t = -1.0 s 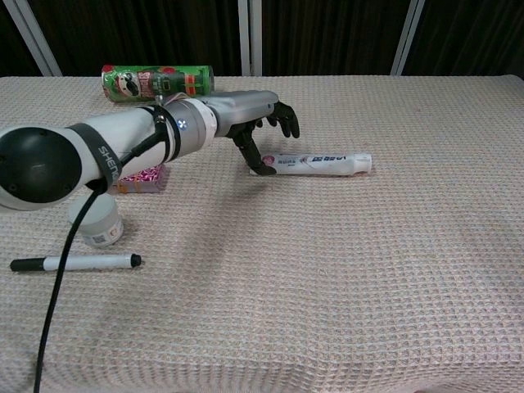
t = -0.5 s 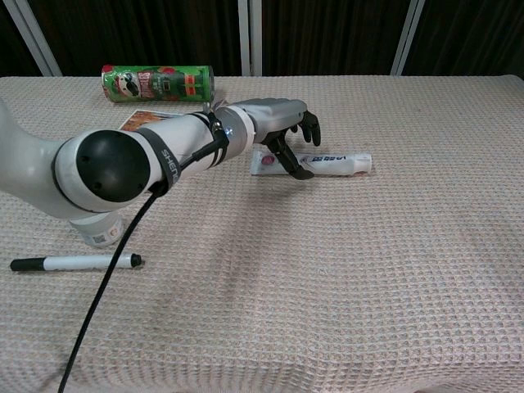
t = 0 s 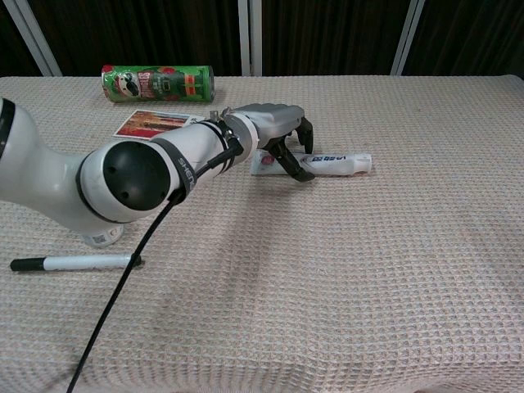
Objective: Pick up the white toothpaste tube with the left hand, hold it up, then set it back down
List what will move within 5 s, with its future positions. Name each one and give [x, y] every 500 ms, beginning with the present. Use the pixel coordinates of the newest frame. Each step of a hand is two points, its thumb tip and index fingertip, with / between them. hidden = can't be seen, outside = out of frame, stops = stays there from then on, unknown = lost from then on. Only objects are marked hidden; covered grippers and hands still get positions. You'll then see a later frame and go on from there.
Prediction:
white toothpaste tube: [311, 164] [302, 163] [284, 147] [269, 99] [270, 66] [278, 67] [285, 65] [286, 68] [287, 75] [289, 91] [289, 104]
left robot hand: [314, 177]/[309, 153] [302, 172]/[302, 151] [288, 156]/[292, 134] [274, 106]/[269, 88] [272, 69]/[266, 56] [280, 71]/[272, 57] [287, 69]/[279, 54] [289, 73]/[282, 56] [290, 81]/[287, 60] [292, 104]/[290, 72] [296, 118]/[292, 83]
right robot hand: outside outside outside outside outside [399, 36]/[401, 0] [361, 30]/[363, 0] [348, 26]/[343, 0] [343, 16]/[331, 0] [341, 8]/[316, 0] [337, 5]/[306, 0]

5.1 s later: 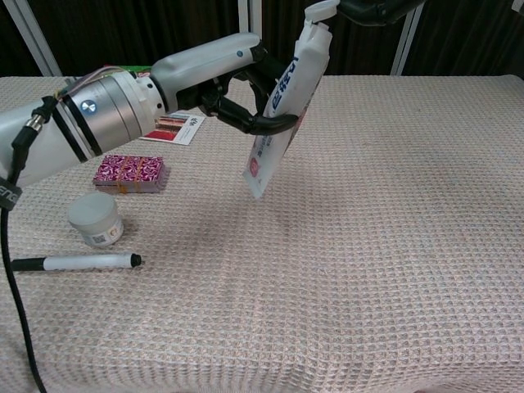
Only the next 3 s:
white toothpaste tube: [289, 106] [282, 112] [282, 119] [282, 122] [261, 134] [228, 159] [217, 173]
left robot hand: [297, 120]/[292, 84] [298, 124]/[283, 90] [299, 133]/[283, 94] [299, 135]/[284, 97] [276, 147]/[267, 107] [241, 165]/[242, 132] [216, 154]/[225, 122]
right robot hand: [337, 5]/[305, 0] [315, 2]/[287, 0] [298, 0]/[270, 0] [282, 15]/[266, 16] outside [491, 30]/[512, 0] outside

